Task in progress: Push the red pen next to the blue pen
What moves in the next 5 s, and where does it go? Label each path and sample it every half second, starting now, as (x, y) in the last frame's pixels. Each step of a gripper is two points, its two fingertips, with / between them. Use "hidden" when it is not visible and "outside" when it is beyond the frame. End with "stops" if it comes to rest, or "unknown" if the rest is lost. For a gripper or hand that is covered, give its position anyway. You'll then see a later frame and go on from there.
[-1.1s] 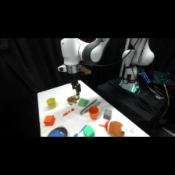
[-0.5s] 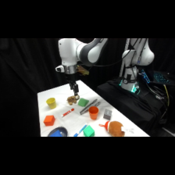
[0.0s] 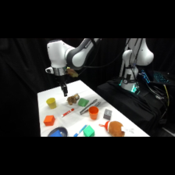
red marker pen: (68, 113) (68, 113) (68, 113) (68, 113) (68, 113) (68, 113) (68, 113) (69, 114) (71, 117) (75, 122) (78, 126)
black robot gripper: (66, 96)/(65, 95) (65, 101)/(65, 100) (65, 106)/(65, 105) (68, 109)/(67, 108) (69, 111)/(68, 111) (66, 111)/(66, 110) (67, 112)/(66, 111) (67, 114)/(66, 113) (68, 117)/(67, 116) (71, 124)/(70, 123) (73, 129)/(72, 128)

